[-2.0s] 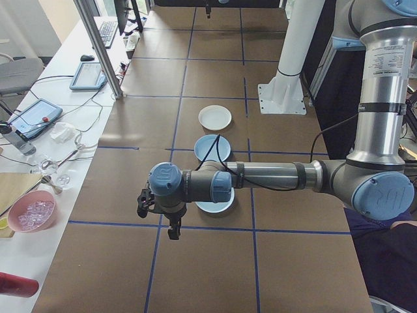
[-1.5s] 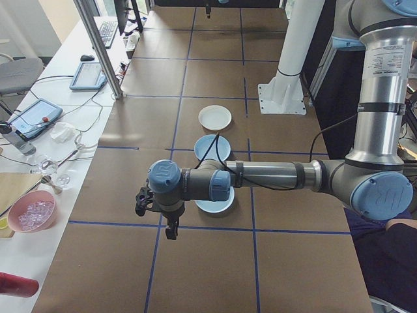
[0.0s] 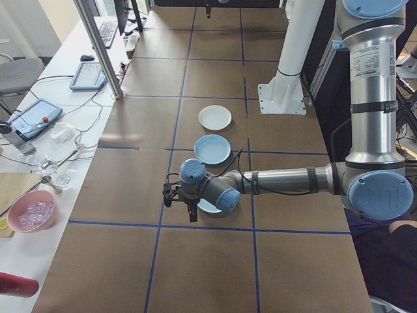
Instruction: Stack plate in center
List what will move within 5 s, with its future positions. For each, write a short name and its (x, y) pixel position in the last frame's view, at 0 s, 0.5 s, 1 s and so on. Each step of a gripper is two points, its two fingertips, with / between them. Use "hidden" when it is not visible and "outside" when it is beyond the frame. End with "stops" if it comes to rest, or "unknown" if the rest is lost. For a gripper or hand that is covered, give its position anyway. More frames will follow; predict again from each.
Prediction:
light blue plate: (214, 196) (214, 196) (214, 196) (214, 196) (214, 195) (214, 193) (215, 191) (219, 180) (217, 169) (214, 157) (211, 147)
left gripper: (193, 222)/(194, 218) (201, 221)/(201, 217) (209, 221)/(209, 216) (211, 220)/(211, 215) (213, 220)/(213, 216) (216, 219)/(216, 216) (219, 218)/(219, 215) (222, 212)/(222, 209) (220, 199)/(220, 195) (216, 183)/(216, 179) (213, 168)/(213, 164)

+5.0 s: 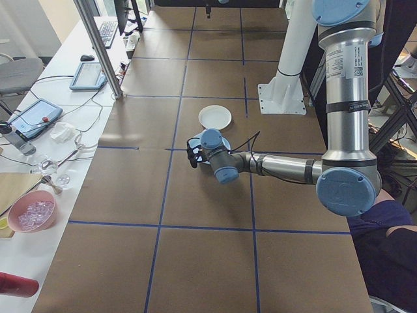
left gripper: (212, 168)/(212, 164) (214, 167)/(214, 164) (216, 167)/(216, 163) (216, 155)/(215, 152) (215, 141)/(214, 138) (215, 130)/(213, 127) (216, 130)/(214, 128) (218, 130)/(215, 128) stops

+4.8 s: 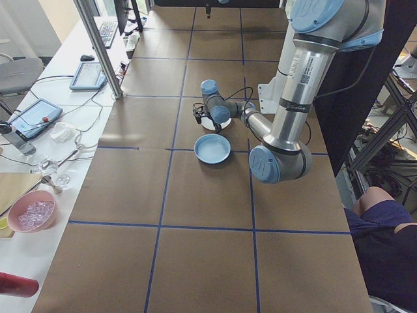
white plate: (215, 117) (216, 113) (217, 110) (214, 123) (212, 134) (211, 140) (212, 143) (212, 146) stops
left gripper: (219, 132)/(217, 130) (222, 127)/(220, 125) (224, 124)/(222, 122) (219, 139)/(217, 137) (215, 152)/(214, 149) (212, 158)/(211, 155) (197, 172)/(196, 169) (181, 186)/(182, 183) (175, 206)/(176, 202) (177, 231)/(178, 227) (179, 248)/(180, 243)

